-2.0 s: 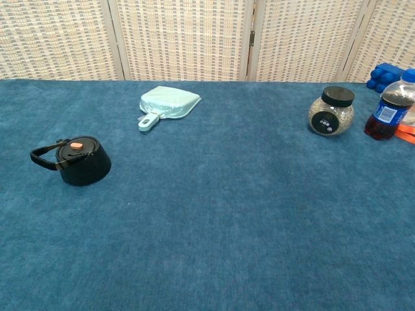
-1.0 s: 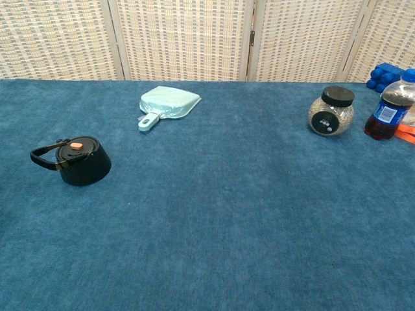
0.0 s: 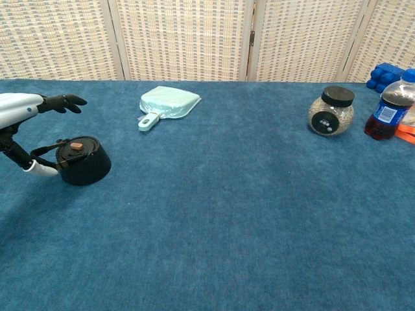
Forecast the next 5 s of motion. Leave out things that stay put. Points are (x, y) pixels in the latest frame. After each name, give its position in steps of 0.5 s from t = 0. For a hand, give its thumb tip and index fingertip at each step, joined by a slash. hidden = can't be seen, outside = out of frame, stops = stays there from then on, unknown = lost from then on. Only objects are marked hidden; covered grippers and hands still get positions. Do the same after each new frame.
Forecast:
black kettle: (80, 160) (80, 160) (80, 160) (75, 157) (71, 146) (79, 139) (79, 139) (80, 140) (84, 147) (87, 153) (88, 155)
left robot hand: (57, 172)/(86, 103) (70, 175)/(95, 108) (82, 169)/(105, 105) (58, 167)/(78, 107) (42, 145)/(55, 90) (50, 130)/(58, 81) (57, 106)/(50, 101) (72, 99)/(60, 114) (89, 98)/(76, 120) (94, 96)/(80, 121) (95, 102)/(84, 114)

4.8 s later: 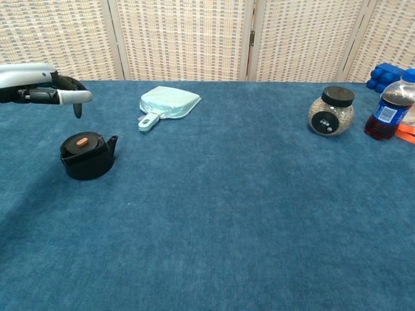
black kettle: (88, 155) (88, 155) (88, 155) (88, 155) (86, 157) (78, 159) (69, 161) stops
left robot hand: (91, 97)/(78, 117) (102, 109)/(92, 110) (108, 126)/(102, 110) (95, 146)/(102, 118) (77, 155)/(97, 121) (58, 157)/(83, 119) (43, 153)/(69, 110) (54, 138)/(66, 114) (54, 128)/(55, 136) (59, 133)/(52, 151) (63, 146)/(52, 158)

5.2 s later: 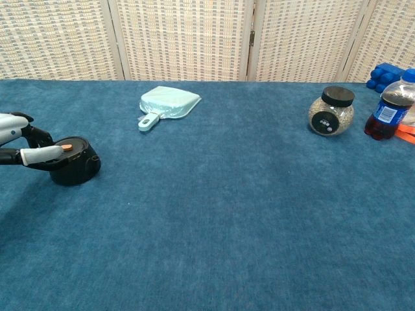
black kettle: (69, 161) (68, 162) (67, 164) (65, 166) (64, 169) (66, 173) (65, 173) (55, 168) (41, 158) (38, 152) (34, 150)
left robot hand: (62, 150)/(51, 159) (65, 155)/(51, 162) (69, 157)/(51, 165) (72, 167)/(52, 170) (74, 173)/(51, 174) (81, 164)/(55, 170) (84, 141)/(55, 156) (72, 114)/(42, 139) (54, 97)/(25, 125) (50, 98)/(22, 117) (50, 112)/(32, 110)

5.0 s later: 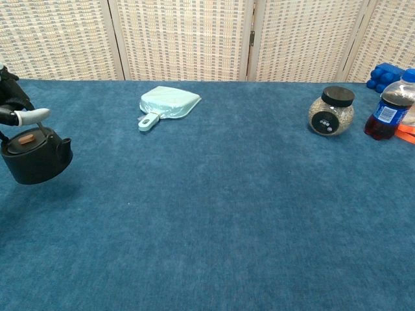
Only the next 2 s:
left robot hand: (50, 112)/(32, 110) (47, 102)/(27, 106) (49, 108)/(31, 110) (47, 111)/(32, 112) (45, 116)/(32, 115)

